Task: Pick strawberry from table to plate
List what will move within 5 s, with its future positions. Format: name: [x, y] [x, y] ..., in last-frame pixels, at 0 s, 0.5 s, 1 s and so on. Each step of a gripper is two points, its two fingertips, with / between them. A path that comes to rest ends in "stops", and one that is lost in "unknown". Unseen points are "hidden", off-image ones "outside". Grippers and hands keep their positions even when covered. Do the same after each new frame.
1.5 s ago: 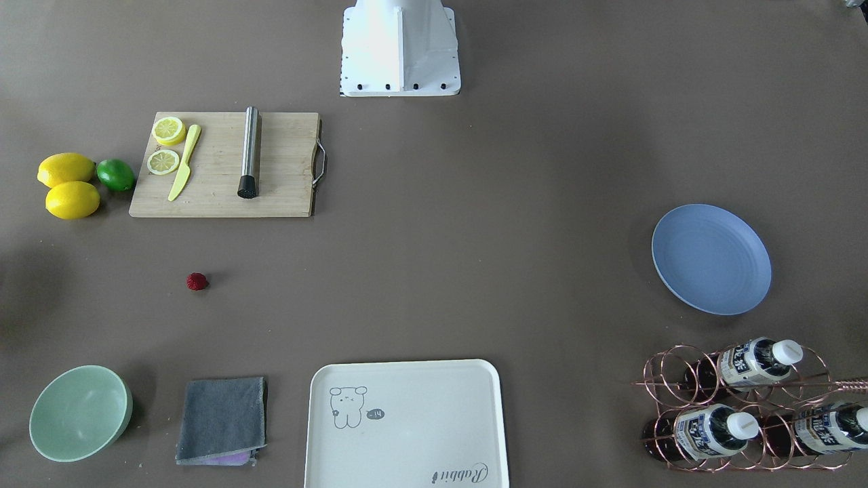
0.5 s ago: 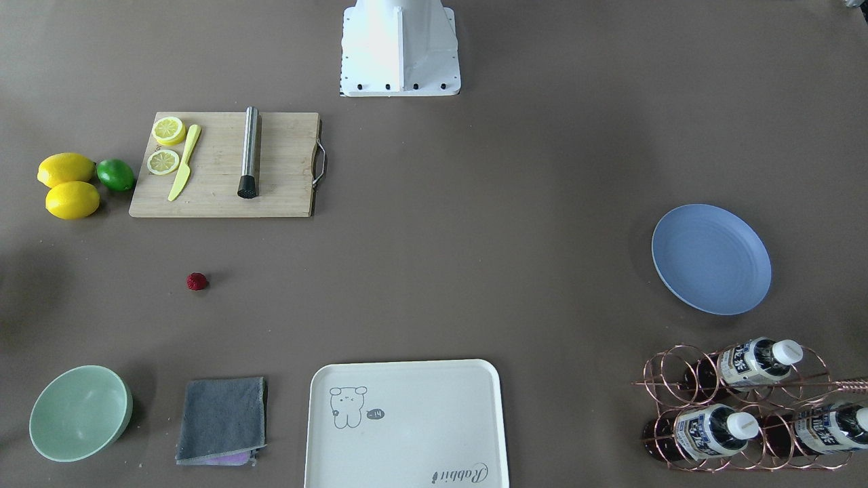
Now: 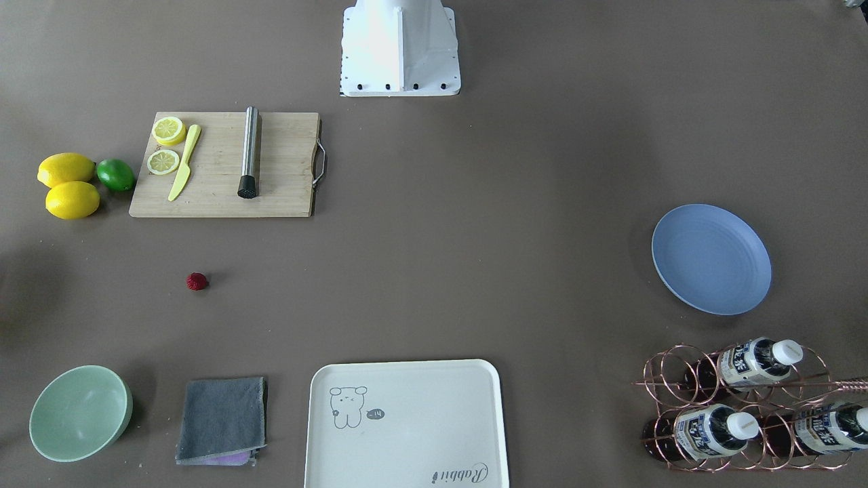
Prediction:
blue plate: [711, 259] [711, 259] [711, 259] [711, 259] [711, 259] [711, 259] [711, 259] [711, 259] [704, 266] [668, 266] [616, 260]
robot's left gripper: outside outside outside outside [857, 243]/[807, 238] [803, 260]/[760, 257] [789, 263]/[752, 261] [781, 264]/[752, 263] [759, 265]/[755, 265] [739, 267]/[736, 267] [679, 251]/[678, 251]
robot's right gripper: outside outside outside outside outside outside outside outside outside outside [49, 231]/outside

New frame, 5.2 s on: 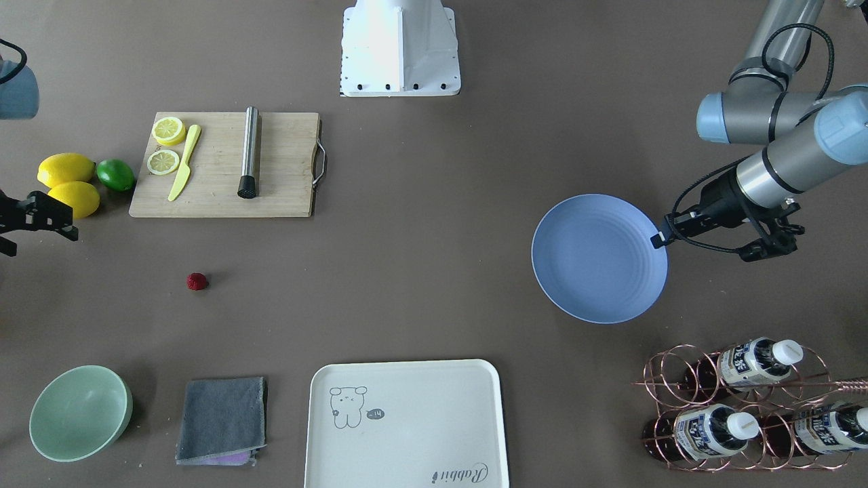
blue plate: [599, 258] [537, 239] [474, 221] [429, 208] [426, 209] stops
red strawberry: [197, 282] [197, 282] [197, 282] [198, 282] [201, 282] [205, 282] [231, 274] [309, 246] [386, 219] [418, 208] [419, 209]
robot's left gripper: [654, 243]/[653, 244] [574, 225]/[572, 225] [511, 205]/[509, 205] [481, 194]/[479, 194] [478, 194]/[475, 194] [485, 192]/[467, 193] [506, 200]/[482, 202] [615, 231]/[588, 232] [709, 234]/[679, 233] [718, 228]/[687, 227] [719, 228]/[688, 227]
robot's right gripper: [86, 235]/[32, 249] [162, 244]/[113, 258] [209, 262]/[165, 275] [220, 269]/[178, 281] [220, 274]/[195, 281] [217, 276]/[201, 280] [247, 268]/[230, 273] [355, 212]/[339, 216] [420, 199]/[404, 201] [427, 209]/[411, 211] [433, 206]/[405, 210]

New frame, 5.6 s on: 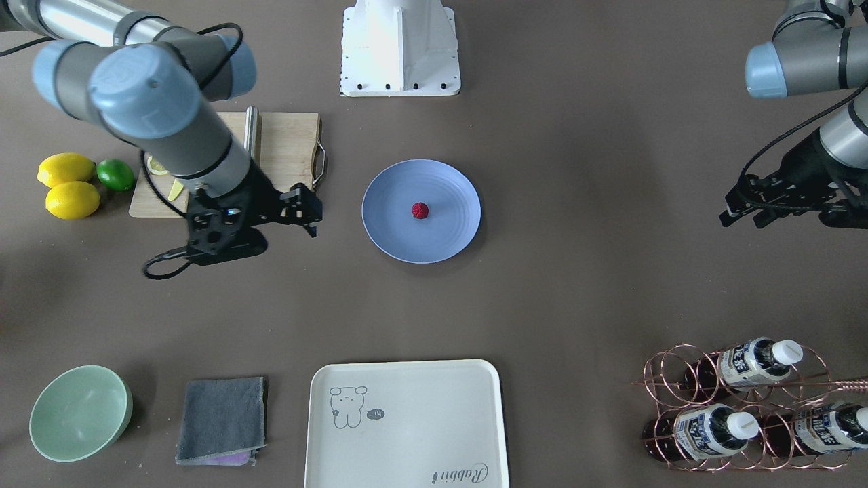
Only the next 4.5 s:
robot's left gripper: [756, 224]/[723, 222] outside/[844, 204] outside outside outside outside outside outside outside outside
robot's right gripper: [312, 232]/[260, 243] [87, 259]/[25, 276] outside outside outside outside outside outside outside outside

